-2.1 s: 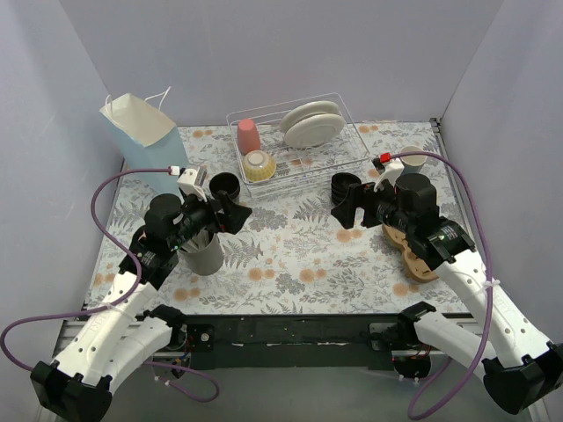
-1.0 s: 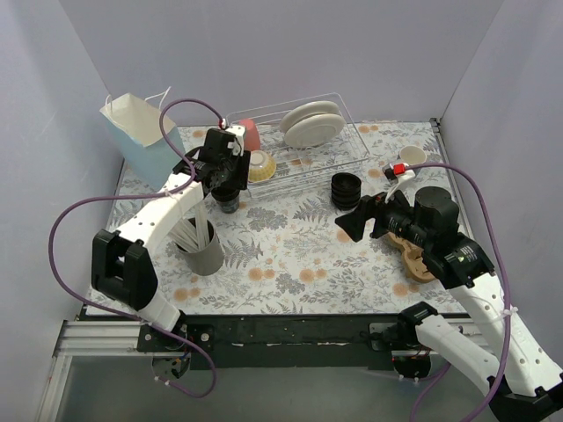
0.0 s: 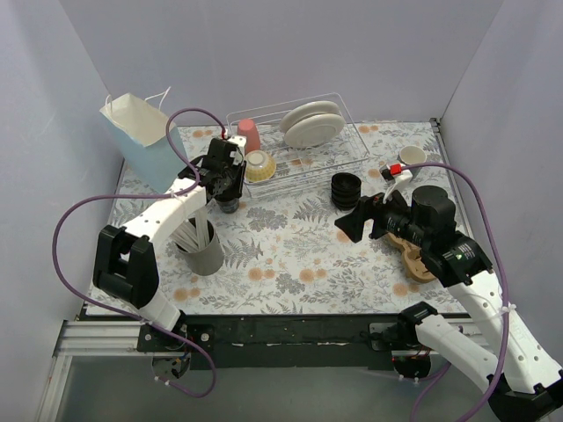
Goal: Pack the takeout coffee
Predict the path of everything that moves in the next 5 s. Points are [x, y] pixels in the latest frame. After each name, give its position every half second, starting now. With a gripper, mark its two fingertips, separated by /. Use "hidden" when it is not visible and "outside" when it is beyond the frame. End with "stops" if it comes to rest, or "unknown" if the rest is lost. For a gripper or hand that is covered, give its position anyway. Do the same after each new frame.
dark takeout coffee cup: [226, 190] [226, 190] [226, 190] [226, 190] [226, 190] [227, 190] [227, 188] [224, 177] [237, 168] [278, 212] [296, 247]
robot's left gripper: [232, 189]/[239, 190] [232, 191]/[238, 192] [232, 191]/[237, 192] [232, 190]/[237, 191] [232, 189]/[237, 190] [233, 189]/[235, 190] [233, 186]/[235, 186] [230, 170]/[231, 171] [233, 152]/[235, 153] [291, 215]/[293, 216] [304, 251]/[305, 252]
robot's right gripper: [336, 220]/[359, 209] [336, 220]/[359, 209] [335, 223]/[357, 213] [334, 224]/[357, 214] [332, 225]/[354, 215] [332, 225]/[354, 215] [332, 225]/[354, 215] [332, 225]/[354, 215] [334, 222]/[356, 213] [345, 222]/[369, 214] [361, 218]/[388, 214]

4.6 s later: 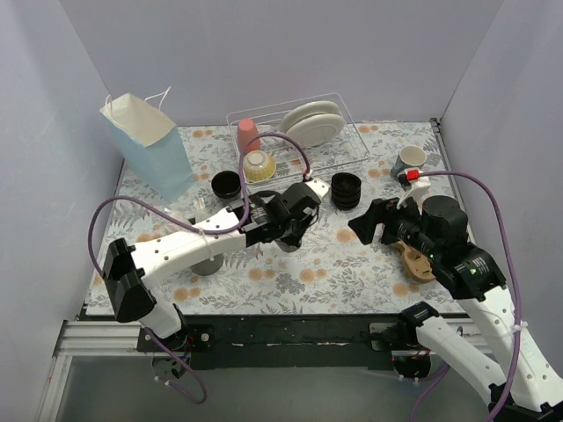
dark takeout coffee cup: [289, 236] [299, 251] [310, 252] [320, 249] [316, 243] [315, 236] [310, 222] [307, 228] [308, 237] stops
robot's left gripper: [296, 232]/[298, 233] [303, 250]/[308, 254] [299, 237]/[312, 245] [285, 232]/[303, 241] [257, 205]/[291, 217] [235, 200]/[269, 213] [219, 196]/[255, 205] [186, 188]/[226, 188] [177, 187]/[216, 185] [175, 188]/[215, 186] [184, 188]/[222, 189]
robot's right gripper: [350, 221]/[375, 214] [361, 218]/[388, 214] [360, 216]/[386, 213] [348, 224]/[372, 219] [324, 249]/[341, 242] [320, 244]/[324, 241] [320, 225]/[320, 225] [307, 241]/[307, 241] [307, 251]/[307, 251] [303, 251]/[306, 246] [305, 213]/[312, 207]

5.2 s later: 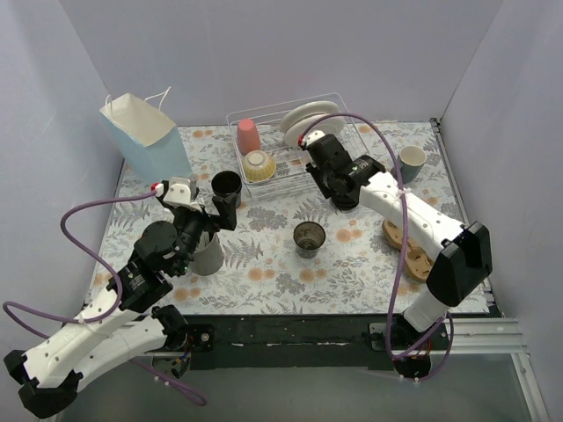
robot's left gripper: [198, 187]/[236, 192] [214, 189]/[250, 199] [215, 189]/[250, 200] [214, 189]/[250, 201] [217, 190]/[252, 202] [218, 191]/[253, 203] stops
robot's right gripper: [327, 188]/[334, 183] [333, 185]/[340, 180] [332, 189]/[337, 185] [335, 185]/[336, 184] [337, 178]/[339, 177] [358, 174]/[368, 172] [357, 181]/[368, 179] [358, 183]/[366, 182] [361, 183]/[364, 183] [362, 183]/[364, 183] [361, 174]/[363, 174]

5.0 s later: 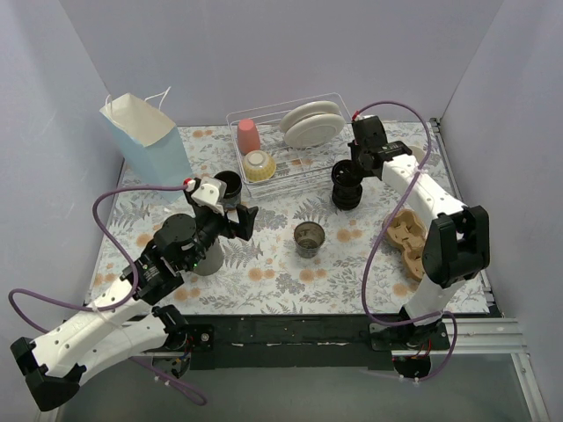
black cup lid: [346, 172] [344, 179] [345, 181] [347, 181] [337, 184] [322, 204] [319, 211] [321, 213] [322, 216] stops
robot's left gripper: [223, 192]/[257, 206] [226, 194]/[260, 207] [227, 194]/[260, 208] [229, 195]/[262, 209] [251, 197]/[281, 212] [271, 193]/[296, 210] [286, 205]/[299, 228] [296, 193]/[309, 206] [302, 219]/[304, 215] [310, 214]/[310, 210] [313, 215]/[313, 213]
robot's right gripper: [361, 172]/[363, 172] [358, 184]/[360, 184] [361, 184]/[363, 184] [364, 178]/[366, 178] [348, 185]/[349, 185] [329, 201]/[330, 201] [321, 203]/[322, 203] [322, 204]/[322, 204] [325, 199]/[326, 198] [326, 203]/[326, 202] [325, 205]/[326, 203]

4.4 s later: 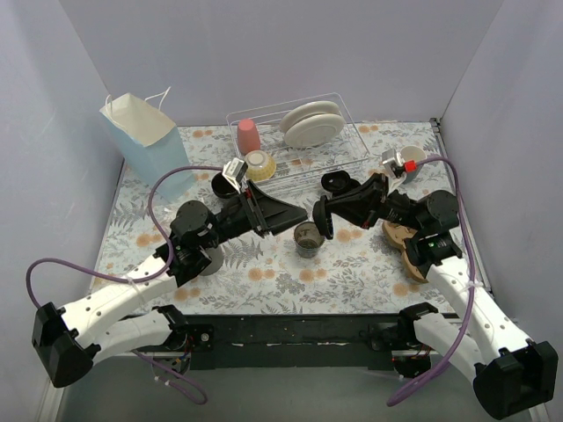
black cup lid: [323, 218] [323, 219] [322, 221] [318, 220] [297, 213] [275, 205] [261, 200] stops
robot's left gripper: [307, 214]/[306, 210] [313, 216]/[313, 213] [317, 216]/[316, 215] [316, 218]/[316, 218] [306, 200]/[307, 200] [268, 202]/[269, 202] [264, 204]/[265, 205] [261, 204]/[263, 205] stops
robot's right gripper: [325, 203]/[326, 201] [326, 203]/[326, 202] [325, 207]/[325, 206] [324, 209]/[326, 204] [338, 170]/[348, 169] [348, 178]/[361, 180] [348, 174]/[362, 176] [348, 178]/[359, 179] [350, 183]/[358, 184] [354, 189]/[361, 190] [357, 188]/[363, 189]

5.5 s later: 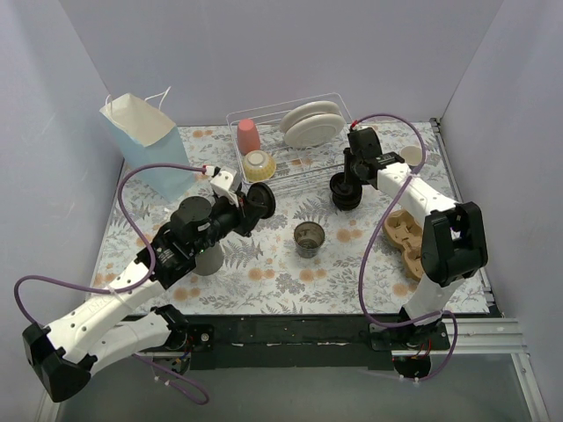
black cup lid: [261, 200] [266, 205] [276, 212] [302, 222] [304, 233] [307, 231] stops
robot's left gripper: [264, 205]/[266, 206] [270, 213]/[272, 213] [275, 210]/[276, 210] [307, 224]/[309, 224] [311, 232]/[312, 232] [313, 227]/[315, 228] [318, 231]/[319, 231] [318, 231]/[322, 232] [313, 228]/[330, 231] [274, 205]/[301, 205] [268, 213]/[294, 214]
robot's right gripper: [349, 180]/[356, 179] [355, 192]/[360, 192] [357, 189]/[365, 188] [351, 199]/[381, 198] [352, 207]/[381, 204] [351, 211]/[380, 208] [354, 211]/[383, 208] [355, 212]/[384, 209] [349, 214]/[377, 211] [324, 227]/[345, 226] [316, 233]/[335, 232]

